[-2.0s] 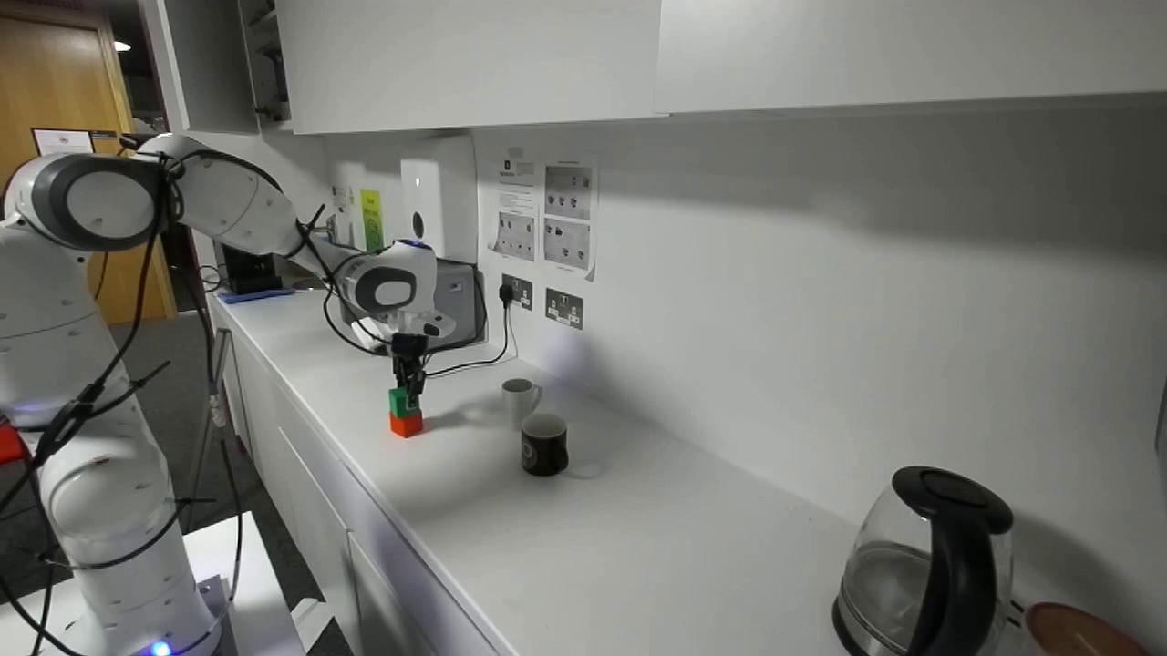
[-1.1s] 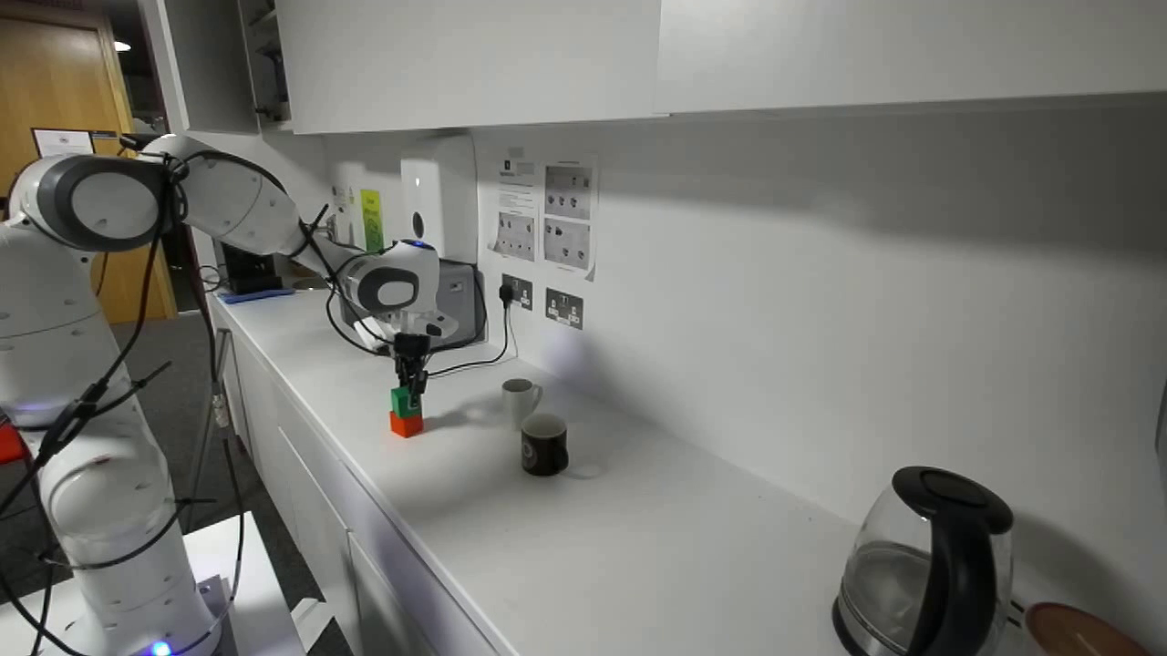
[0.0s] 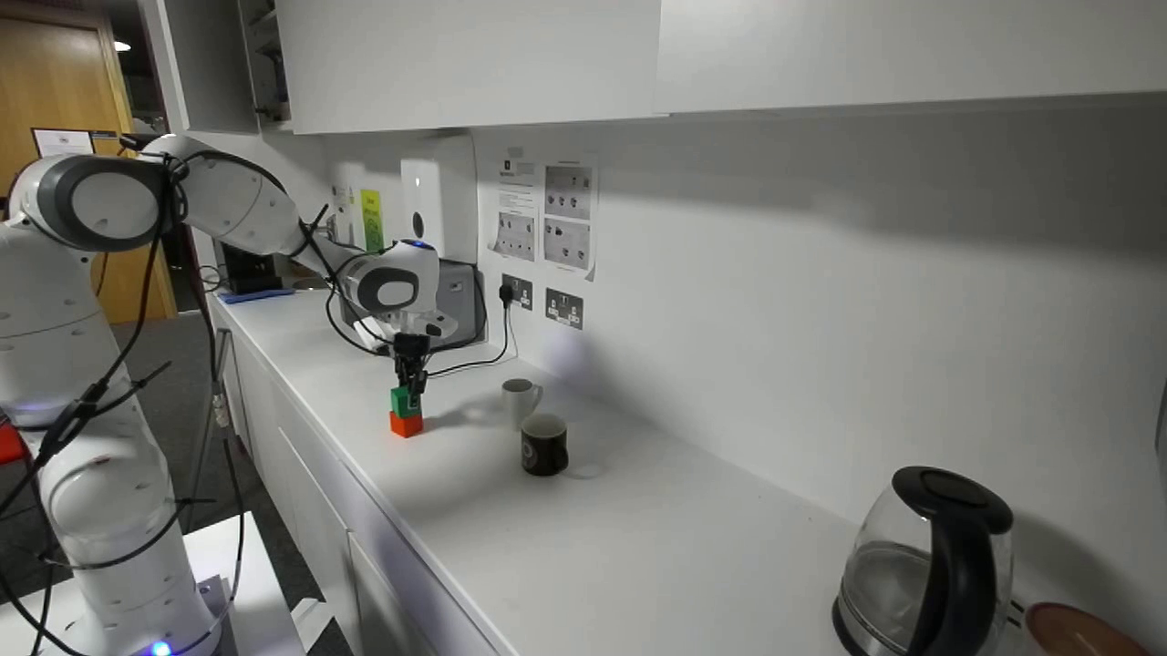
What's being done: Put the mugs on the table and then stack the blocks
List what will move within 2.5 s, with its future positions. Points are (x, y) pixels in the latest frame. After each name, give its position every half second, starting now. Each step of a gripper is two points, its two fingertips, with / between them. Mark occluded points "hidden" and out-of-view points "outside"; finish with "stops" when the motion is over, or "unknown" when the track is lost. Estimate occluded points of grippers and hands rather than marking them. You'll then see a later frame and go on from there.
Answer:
gripper: (413, 407)/(406, 396) (413, 407)/(406, 396) (413, 407)/(405, 396) (413, 409)/(403, 394) (413, 408)/(401, 389) (404, 392)/(391, 374)

